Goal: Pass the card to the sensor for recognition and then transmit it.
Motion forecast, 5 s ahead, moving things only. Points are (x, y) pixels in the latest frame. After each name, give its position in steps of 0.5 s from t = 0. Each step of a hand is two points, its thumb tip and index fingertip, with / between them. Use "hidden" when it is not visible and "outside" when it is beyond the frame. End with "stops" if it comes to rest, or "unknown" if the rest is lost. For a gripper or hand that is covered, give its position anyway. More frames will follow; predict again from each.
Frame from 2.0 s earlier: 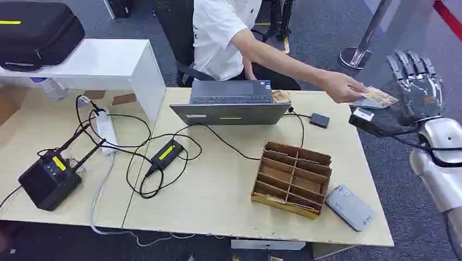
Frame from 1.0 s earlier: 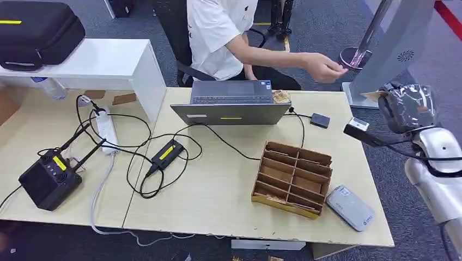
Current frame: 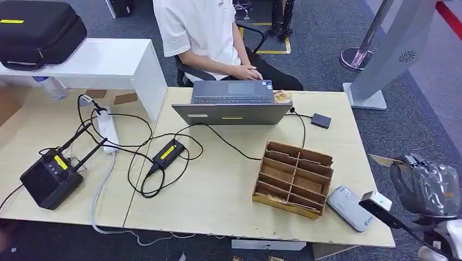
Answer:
tan printed card: (387, 161) (370, 177) (356, 189) (349, 198) (341, 164) (332, 103) (319, 55) (294, 57) (280, 69) (281, 94) (282, 96)
five-fingered robot hand: (393, 166)/(401, 158) (376, 182)/(380, 174) (361, 193)/(363, 185) (354, 202)/(355, 193) (346, 169)/(347, 159) (337, 106)/(339, 95) (324, 57)/(326, 45) (298, 62)/(297, 52) (293, 90)/(286, 49) (301, 121)/(307, 71) (303, 167)/(315, 121)
human hand on the left: (256, 68)/(261, 78) (256, 70)/(260, 79) (257, 71)/(260, 79) (257, 71)/(260, 79) (252, 72)/(256, 80) (244, 73)/(249, 80) (238, 74)/(244, 81) stops
human hand on the right: (247, 71)/(262, 78) (247, 72)/(261, 78) (247, 72)/(262, 79) (248, 72)/(261, 79) (254, 69)/(269, 73) (265, 63)/(283, 64) (274, 61)/(293, 57) (273, 72)/(288, 62) (276, 75)/(289, 75) (275, 87)/(283, 94) (274, 90)/(282, 99)

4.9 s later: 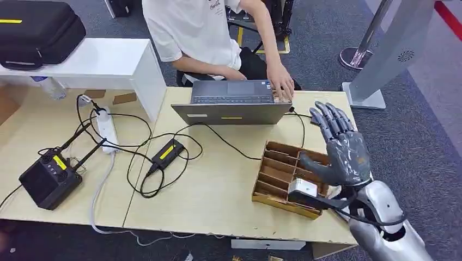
yellow printed card: hidden hidden hidden hidden hidden hidden hidden (308, 208) (308, 209) (309, 199) (326, 143)
five-fingered robot hand: (302, 156)/(312, 110) (308, 213)/(327, 168) (304, 220)/(320, 176) (300, 226)/(313, 184) (297, 229)/(308, 189) (297, 223)/(308, 182) (296, 220)/(308, 181) (302, 213)/(305, 199) (304, 213)/(304, 205) (305, 202)/(306, 195) (327, 144)/(327, 135)
human hand on the right: (274, 89)/(281, 99) (275, 91)/(284, 98) (275, 93)/(284, 99) (276, 95)/(284, 101) (276, 97)/(284, 102) (275, 96)/(284, 102) (278, 92)/(289, 97) (242, 79)/(250, 85) (236, 76)/(244, 82) stops

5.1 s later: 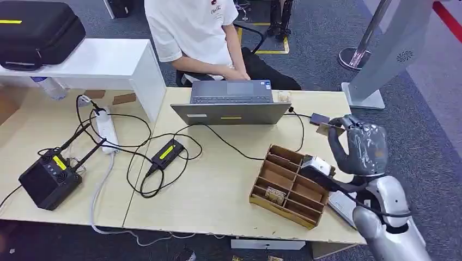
yellow printed card: (330, 130) (325, 55) (297, 47) hidden (198, 97) (194, 96) (279, 90) (282, 95) (284, 97) stops
five-fingered robot hand: (332, 130)/(332, 121) (325, 52)/(326, 41) (291, 55)/(285, 32) (277, 69)/(263, 26) (295, 81)/(284, 35) (386, 73)/(383, 23) outside outside outside outside outside
human hand on the right: (237, 76)/(245, 81) (272, 65)/(292, 63) (272, 75)/(285, 70) (238, 82)/(246, 87) (193, 99)/(199, 103) (193, 97)/(199, 103) (272, 87)/(284, 93) (277, 94)/(289, 100) (274, 94)/(286, 100) (266, 88)/(279, 94) (258, 82)/(271, 89)

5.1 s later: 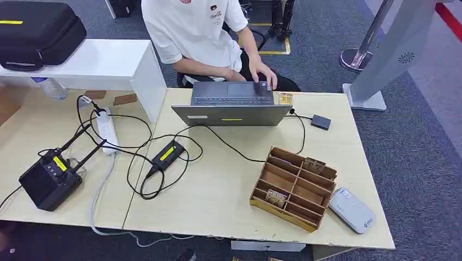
human hand on the right: (256, 81)/(269, 88) (245, 88)/(263, 92) (245, 88)/(263, 92) (248, 81)/(263, 86) (246, 73)/(255, 79) (234, 76)/(241, 82) stops

